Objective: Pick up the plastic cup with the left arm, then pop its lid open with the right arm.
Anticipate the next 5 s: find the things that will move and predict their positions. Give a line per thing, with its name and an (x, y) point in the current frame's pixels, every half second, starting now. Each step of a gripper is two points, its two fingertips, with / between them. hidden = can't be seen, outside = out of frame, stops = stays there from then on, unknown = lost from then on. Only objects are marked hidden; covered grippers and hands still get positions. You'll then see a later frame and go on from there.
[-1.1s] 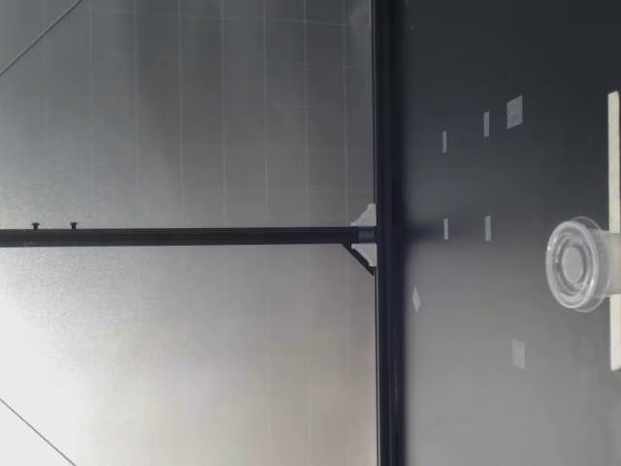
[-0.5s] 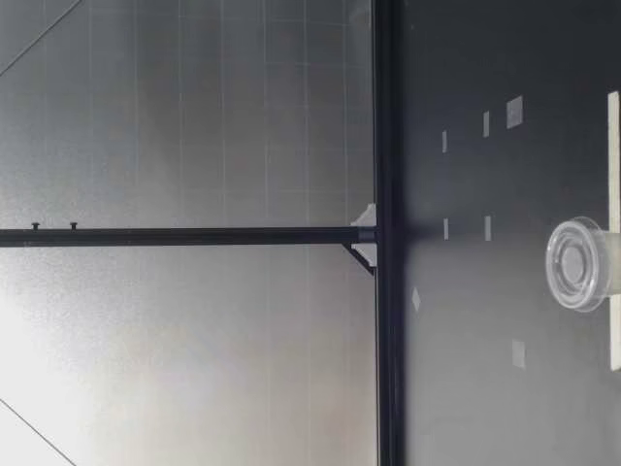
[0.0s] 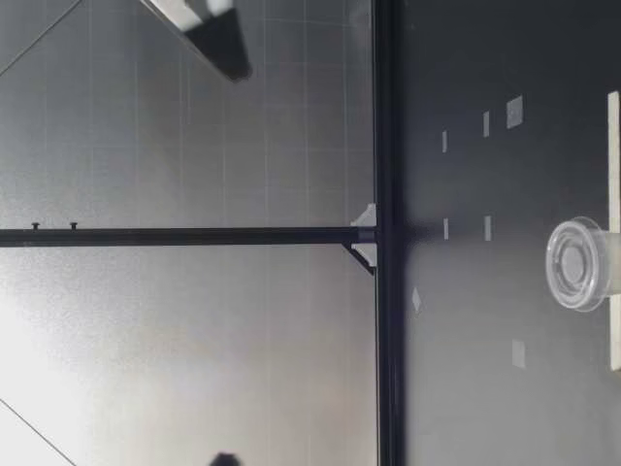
clear plastic cup: (588, 264) (588, 264) (588, 264) (588, 264) (588, 264) (590, 262) (594, 259) (596, 259) (598, 260) (600, 261) (355, 242)
clear plastic lid: (572, 264) (572, 264) (572, 264) (572, 264) (572, 264) (576, 256) (582, 243) (586, 241) (591, 240) (595, 240) (338, 228)
left gripper: (221, 454)/(233, 456) (345, 411)/(366, 425) (461, 366)/(493, 381) (538, 335)/(578, 346) (561, 320)/(605, 328) (566, 304)/(612, 309) (567, 288)/(614, 289) (573, 283)/(616, 283) (579, 281)/(619, 280) (585, 279)/(619, 278) (347, 259)/(386, 247)
right gripper: (244, 77)/(239, 79) (378, 165)/(373, 168) (462, 211)/(457, 214) (510, 230)/(504, 233) (538, 237)/(532, 239) (559, 237)/(553, 238) (576, 235)/(569, 236) (578, 229)/(571, 231) (576, 222)/(568, 224) (573, 216)/(566, 217) (266, 146)/(313, 149)

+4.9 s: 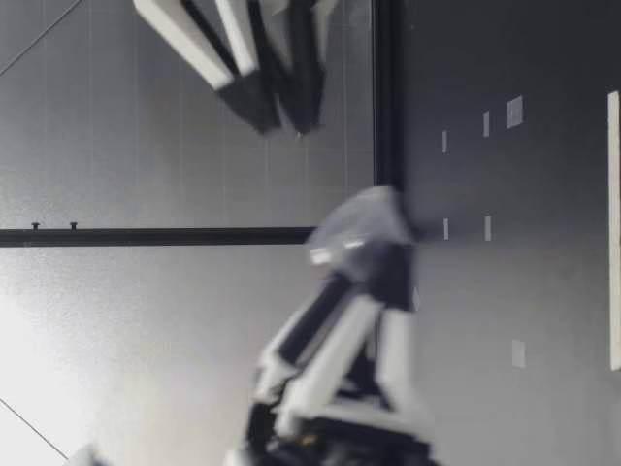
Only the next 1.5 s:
clear plastic cup: (367, 238) (309, 260) (312, 273) (314, 271)
clear plastic lid: (351, 223) (286, 248) (254, 357) hidden
left gripper: (357, 256)/(398, 245) (309, 270)/(341, 255) (312, 281)/(349, 260) (315, 279)/(351, 258)
right gripper: (271, 130)/(308, 131) (248, 208)/(335, 221) (48, 104)/(124, 146) (260, 118)/(246, 150)

